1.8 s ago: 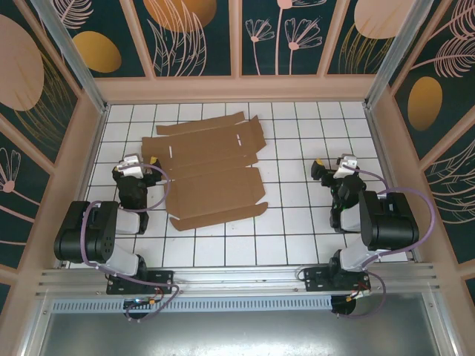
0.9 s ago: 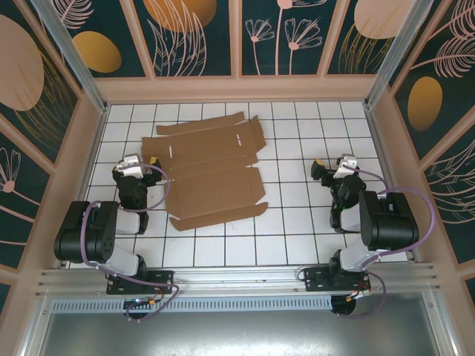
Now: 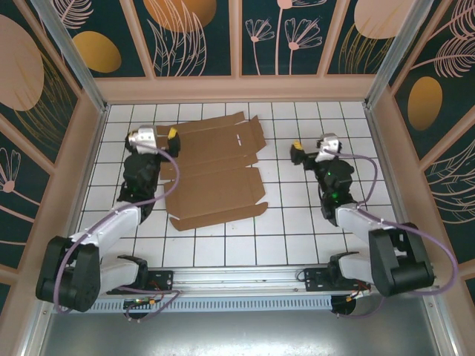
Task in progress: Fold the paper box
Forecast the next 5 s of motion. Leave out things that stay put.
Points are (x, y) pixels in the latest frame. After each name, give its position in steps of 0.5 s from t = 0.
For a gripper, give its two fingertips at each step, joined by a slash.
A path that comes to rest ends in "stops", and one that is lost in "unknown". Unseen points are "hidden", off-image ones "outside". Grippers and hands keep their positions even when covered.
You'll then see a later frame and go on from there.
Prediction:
brown cardboard box blank: (209, 170) (209, 170) (209, 170) (210, 169) (214, 166) (230, 162) (240, 160) (241, 161) (241, 162) stops
robot's left gripper: (141, 130)/(171, 130) (154, 121)/(182, 111) (191, 159)/(202, 155) (204, 173)/(204, 173) (206, 171)/(206, 171) (218, 161)/(218, 161) (230, 156)/(230, 156) (216, 167)/(216, 167) (214, 168)/(214, 168) (210, 166)/(210, 166) (209, 168)/(209, 167)
robot's right gripper: (298, 141)/(324, 137) (271, 115)/(296, 113) (244, 152)/(256, 150) (242, 159)/(242, 159) (248, 166)/(248, 166) (249, 189)/(249, 189) (231, 200)/(233, 200) (269, 177)/(269, 177) (260, 193)/(260, 193) (252, 194)/(253, 194) (268, 168)/(282, 171)

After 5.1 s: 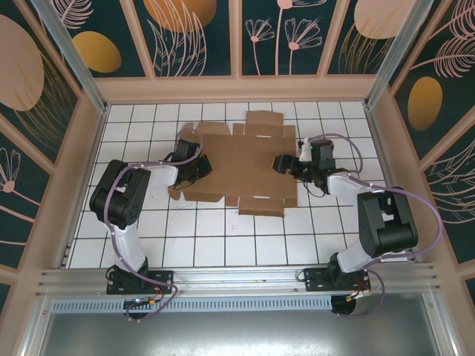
robot's left gripper: (208, 169)/(208, 169) (212, 157)/(212, 157) (214, 161)/(214, 161) (214, 160)/(214, 160) (214, 160)/(214, 160) (213, 160)/(213, 159) (212, 159)/(212, 159) (212, 158)/(212, 158) (212, 158)/(212, 158) stops
robot's right gripper: (273, 164)/(289, 169) (298, 156)/(309, 165) (284, 161)/(292, 167) (275, 164)/(283, 170) (273, 166)/(281, 170) (280, 171)/(281, 172) (277, 174)/(278, 176) (275, 175)/(277, 177) (276, 178)/(276, 179) (274, 172)/(276, 176) (275, 175)/(275, 175)

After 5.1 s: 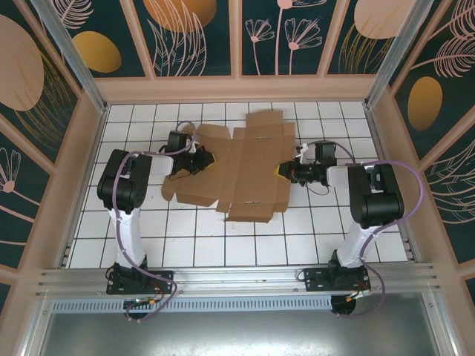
brown cardboard box blank: (233, 168) (238, 156) (236, 168) (234, 178) (235, 175) (226, 174) (219, 176) (217, 179) (220, 180) (223, 178) (227, 171)
robot's left gripper: (214, 161)/(215, 161) (208, 160)/(208, 160) (204, 165)/(204, 165) (199, 170)/(200, 170) (199, 183)/(199, 183) (199, 182)/(199, 182) (199, 182)/(199, 182) (200, 182)/(200, 182) (201, 182)/(201, 182) (201, 183)/(201, 183) (199, 178)/(199, 178)
robot's right gripper: (275, 172)/(275, 172) (279, 155)/(280, 155) (286, 159)/(286, 159) (276, 171)/(276, 171) (274, 165)/(274, 165) (256, 159)/(256, 158) (241, 163)/(242, 162) (226, 168)/(228, 168) (214, 176)/(221, 172) (214, 175)/(221, 172) (255, 150)/(261, 149)

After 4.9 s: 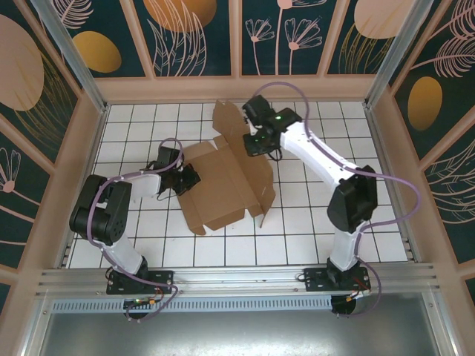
robot's left gripper: (199, 180)/(199, 180) (202, 170)/(205, 167) (201, 180)/(202, 179) (200, 179)/(200, 178) (199, 179)/(200, 179) (199, 179)/(200, 178) (201, 179)/(202, 179) (202, 181)/(203, 181) (213, 194)/(213, 194) (218, 152)/(218, 151) (201, 171)/(201, 171)
robot's right gripper: (251, 150)/(257, 149) (259, 159)/(265, 159) (278, 156)/(288, 157) (284, 158)/(295, 160) (283, 164)/(293, 167) (279, 168)/(281, 168) (276, 167)/(278, 166) (280, 163)/(281, 163) (263, 152)/(275, 148) (285, 127)/(285, 127) (258, 183)/(258, 183)

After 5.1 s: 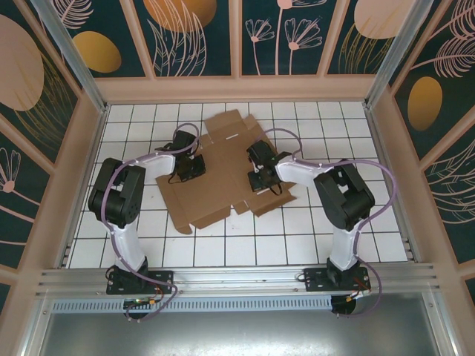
brown cardboard box blank: (224, 171) (224, 174) (229, 178) (231, 179) (231, 179) stops
robot's left gripper: (201, 172)/(201, 172) (207, 183)/(207, 183) (220, 191)/(220, 191) (223, 178)/(225, 178) (243, 134)/(243, 134) (240, 148)/(240, 148) (239, 148)/(239, 148) (239, 148)/(239, 148) (238, 148)/(238, 147) (238, 147)/(238, 147) (236, 141)/(237, 139)
robot's right gripper: (259, 183)/(259, 183) (261, 163)/(261, 163) (257, 153)/(257, 153) (259, 155)/(261, 155) (278, 130)/(287, 132) (285, 132)/(295, 137) (267, 113)/(278, 116) (268, 129)/(276, 131) (255, 132)/(261, 133) (249, 129)/(257, 130) (283, 124)/(293, 128)

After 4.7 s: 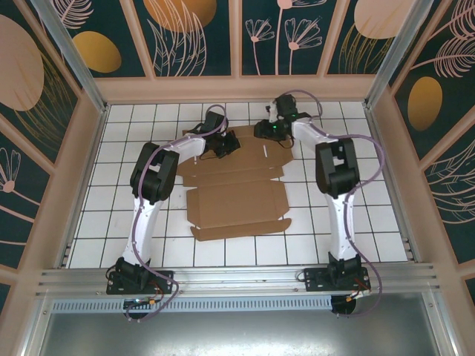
brown cardboard box blank: (235, 179) (235, 179) (235, 179) (233, 179) (233, 177) (235, 178) (232, 187) stops
robot's left gripper: (237, 147)/(238, 147) (233, 140)/(234, 139) (226, 159)/(226, 159) (226, 159)/(226, 159) (226, 158)/(226, 158) (224, 153)/(226, 152) (224, 153)/(226, 152) (223, 153)/(225, 152) (222, 154)/(224, 152) (222, 160)/(223, 159) (221, 160)/(222, 159)
robot's right gripper: (256, 133)/(265, 135) (288, 132)/(298, 136) (279, 145)/(286, 149) (274, 149)/(277, 151) (275, 147)/(275, 147) (282, 134)/(282, 134) (265, 147)/(267, 147) (254, 149)/(257, 148) (271, 152)/(275, 152) (272, 148)/(282, 149) (276, 144)/(278, 144)

